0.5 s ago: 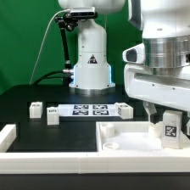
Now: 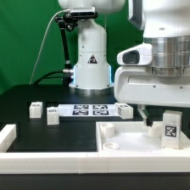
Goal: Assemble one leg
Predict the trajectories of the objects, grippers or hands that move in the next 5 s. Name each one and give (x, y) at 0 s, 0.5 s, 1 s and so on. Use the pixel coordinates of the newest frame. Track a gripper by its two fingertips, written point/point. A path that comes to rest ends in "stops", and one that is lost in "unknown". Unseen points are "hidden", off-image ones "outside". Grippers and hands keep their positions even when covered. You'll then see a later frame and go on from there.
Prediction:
white table leg with tags: (172, 131) (171, 131) (171, 131) (172, 131) (172, 131) (172, 131) (172, 131) (171, 131) (169, 131) (167, 131) (173, 131)
gripper: (152, 126)/(187, 129) (161, 127)/(177, 128) (166, 126)/(177, 130) (172, 126)/(174, 131) (175, 126)/(173, 131) (171, 124)/(178, 134) (160, 126)/(186, 133) (151, 129)/(187, 131) (158, 130)/(177, 131) (161, 129)/(175, 132) (168, 129)/(173, 133)

